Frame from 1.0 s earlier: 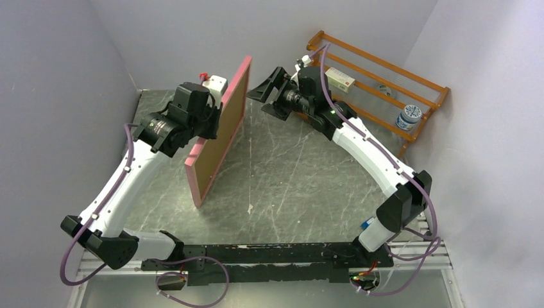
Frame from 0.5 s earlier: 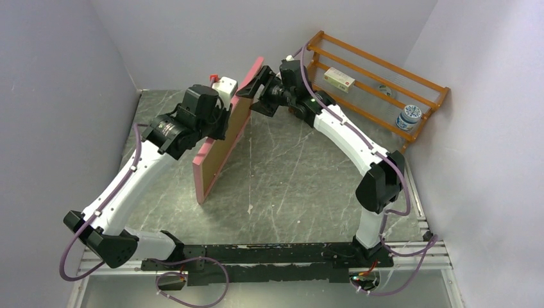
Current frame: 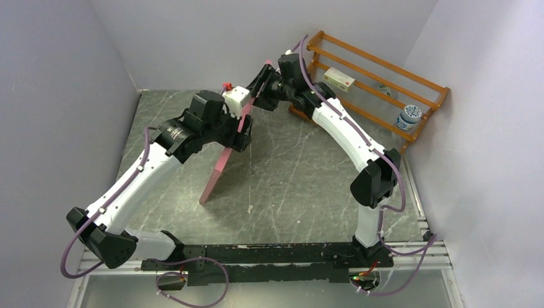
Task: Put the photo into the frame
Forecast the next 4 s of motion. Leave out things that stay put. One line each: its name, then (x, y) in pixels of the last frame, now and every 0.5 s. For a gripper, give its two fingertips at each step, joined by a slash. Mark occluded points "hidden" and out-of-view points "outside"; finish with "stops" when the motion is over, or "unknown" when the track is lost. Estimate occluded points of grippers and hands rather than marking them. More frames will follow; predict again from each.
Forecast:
pink picture frame with photo: (236, 134) (247, 145) (252, 168) (253, 170) (252, 171) (243, 168) stops
robot's left gripper: (233, 130)/(251, 140) (238, 131)/(258, 141) (200, 139)/(222, 135) (195, 159)/(212, 149) (200, 160)/(212, 148) (188, 161)/(200, 148) (161, 137)/(179, 123) (143, 156)/(166, 141) (122, 174)/(149, 156)
robot's right gripper: (241, 94)/(250, 102) (268, 119)/(273, 123) (283, 157)/(289, 161) (282, 158)/(294, 166) (286, 153)/(301, 164) (275, 143)/(288, 152) (301, 129)/(321, 139) (334, 151)/(358, 162) (375, 147)/(401, 164)

